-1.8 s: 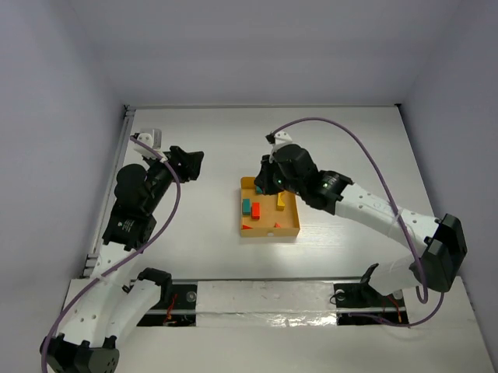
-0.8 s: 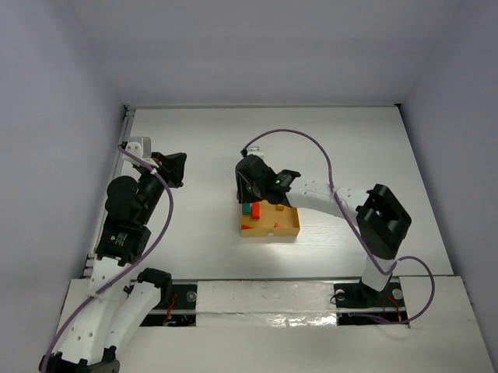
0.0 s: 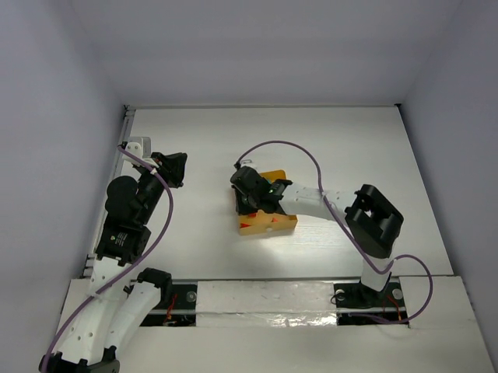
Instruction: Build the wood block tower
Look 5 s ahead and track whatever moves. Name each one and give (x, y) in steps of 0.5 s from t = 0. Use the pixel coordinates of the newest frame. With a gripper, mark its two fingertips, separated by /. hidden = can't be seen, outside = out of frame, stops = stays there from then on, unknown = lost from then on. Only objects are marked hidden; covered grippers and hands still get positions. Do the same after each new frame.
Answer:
orange plastic bin: (265, 203) (263, 200) (262, 196) (254, 193) (244, 191) (240, 196) (238, 197) (236, 192) (237, 190) (240, 190) (238, 183)
long teal block: hidden hidden hidden (249, 177) (237, 173) hidden hidden hidden hidden hidden hidden
red triangular block: (245, 226) hidden hidden hidden hidden hidden hidden hidden (254, 219) stops
small red wedge block: (275, 221) hidden hidden hidden (267, 207) hidden (271, 212) stops
robot's right gripper: (238, 208)/(239, 208) (238, 208)/(245, 206) (240, 219)/(245, 218) (242, 217)/(242, 217) (235, 205)/(235, 205) (233, 202)/(233, 202) (235, 195)/(235, 195) (234, 188)/(234, 188) (237, 181)/(237, 181) (241, 180)/(241, 180) (238, 172)/(238, 172)

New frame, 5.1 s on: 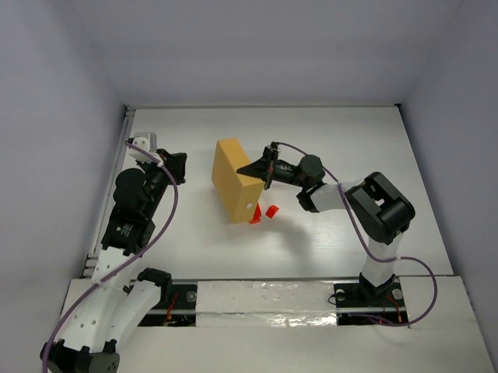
orange plastic bin: (237, 181) (250, 168) (318, 133) (341, 145) (341, 157) stops
robot's left gripper: (183, 153)/(184, 153) (182, 153)/(183, 153) (182, 154)/(182, 154) (180, 157)/(181, 157) (175, 159)/(178, 159) (173, 158)/(176, 158) (176, 157)/(176, 157) (176, 158)/(176, 158) stops
robot's right gripper: (238, 171)/(238, 171) (246, 161)/(246, 161) (295, 130)/(295, 130) (317, 163)/(317, 163) (317, 165)/(321, 165) (317, 144)/(324, 145) (276, 172)/(276, 172) (258, 191)/(258, 191) (248, 180)/(248, 180) (246, 173)/(246, 173) (249, 179)/(261, 177)

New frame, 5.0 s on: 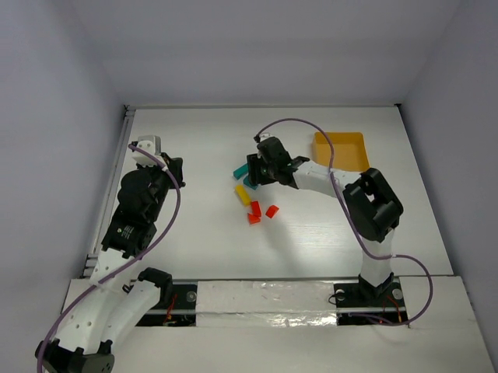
short teal block: (251, 183) (251, 183) (256, 184) (267, 189) (268, 188) (270, 187) hidden hidden hidden hidden hidden
robot's right gripper: (249, 179)/(261, 177) (245, 178)/(258, 175) (251, 182)/(257, 180) (265, 188)/(272, 188) (265, 187)/(276, 186) (266, 180)/(266, 180) (252, 204)/(261, 202) stops

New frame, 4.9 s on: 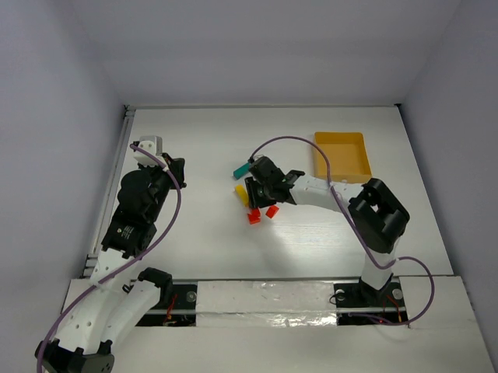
red rectangular block: (255, 209) (252, 197) (252, 189) (256, 187) stops
robot's right gripper: (250, 205)/(259, 203) (253, 204)/(260, 203) (246, 186)/(253, 185) (253, 183)/(260, 182) (252, 185)/(258, 184) (252, 185)/(258, 184) (252, 186)/(260, 185) (253, 187)/(261, 187) (252, 189)/(262, 189) (252, 185)/(263, 185) (245, 173)/(245, 173)

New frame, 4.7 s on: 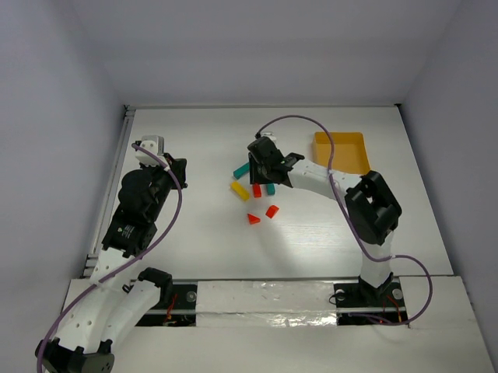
yellow arch block: (240, 191) (239, 192) (239, 193) (237, 194) (235, 196) (234, 196) (233, 194) (230, 194) (227, 194) stops
robot's right gripper: (252, 178)/(262, 178) (238, 177)/(243, 177) (232, 184)/(242, 181) (224, 188)/(234, 185) (219, 192)/(236, 185) (228, 194)/(250, 190) (225, 199)/(247, 195) (219, 193)/(241, 190) (216, 190)/(239, 186) (217, 193)/(240, 187) (214, 194)/(237, 189)

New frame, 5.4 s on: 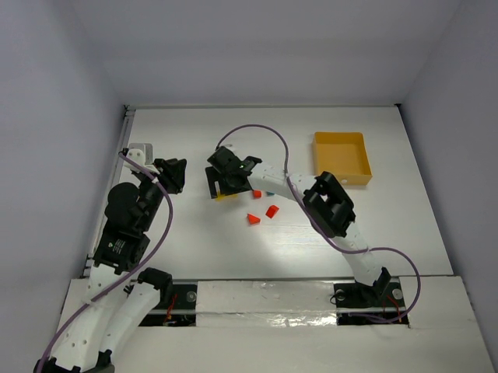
yellow arch block: (225, 195) (231, 186) (251, 179) (259, 177) (262, 179) stops
robot's right gripper: (215, 194)/(237, 189) (220, 191)/(240, 186) (242, 174)/(263, 172) (249, 176)/(270, 174) (253, 178)/(273, 175) stops

